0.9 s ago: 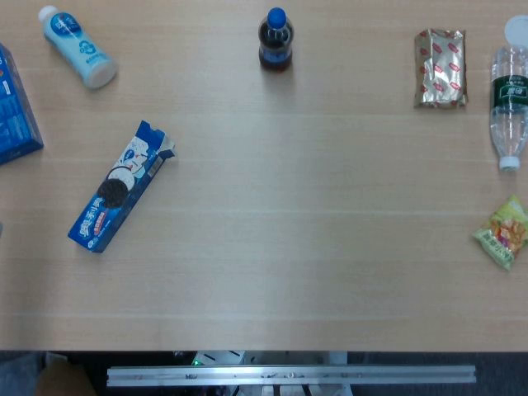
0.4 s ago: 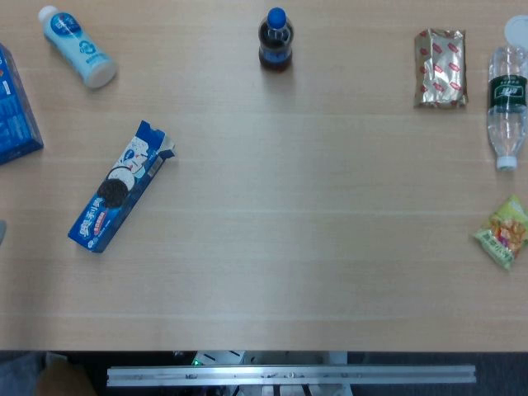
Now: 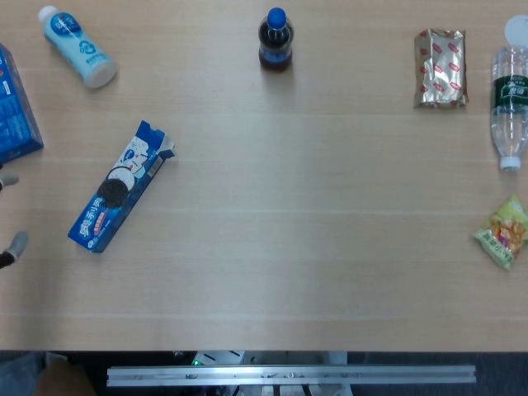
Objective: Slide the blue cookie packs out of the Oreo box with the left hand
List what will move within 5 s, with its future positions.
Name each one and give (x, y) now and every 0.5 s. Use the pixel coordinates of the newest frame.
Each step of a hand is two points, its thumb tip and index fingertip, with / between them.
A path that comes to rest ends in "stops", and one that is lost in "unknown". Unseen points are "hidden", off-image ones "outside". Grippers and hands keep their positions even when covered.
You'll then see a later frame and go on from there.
blue Oreo box: (121, 187) (121, 187) (121, 187) (121, 187) (116, 187) (112, 186) (112, 186) (118, 186) (144, 186) (177, 189) (181, 176)
left robot hand: (23, 234)/(16, 178) (89, 245)/(89, 182) (105, 245)/(106, 171) (111, 244)/(106, 173) (85, 233)/(77, 161) (67, 224)/(60, 164) (67, 220)/(64, 172) (72, 214)/(72, 170) (92, 208)/(99, 165) (123, 199)/(138, 157) (127, 185)/(142, 144)

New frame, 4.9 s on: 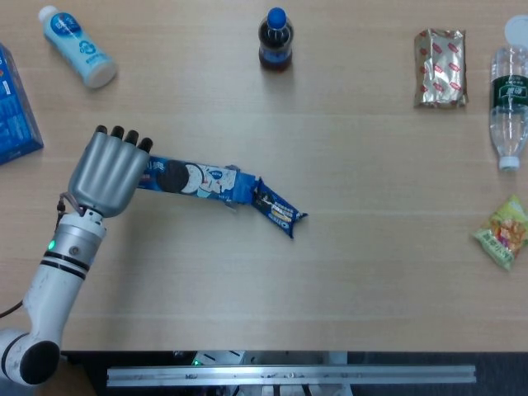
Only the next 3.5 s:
blue Oreo box: (186, 178) (162, 165) (134, 167) (127, 187) (149, 211) (161, 216) stops
blue cookie pack with white print: (276, 208) (290, 213) stops
left robot hand: (132, 187)/(147, 147) (109, 175)/(122, 134) (80, 181)/(90, 139) (70, 205)/(80, 161) (95, 231)/(102, 186) (100, 237)/(119, 177) (83, 222)/(97, 156) (55, 216)/(54, 151)

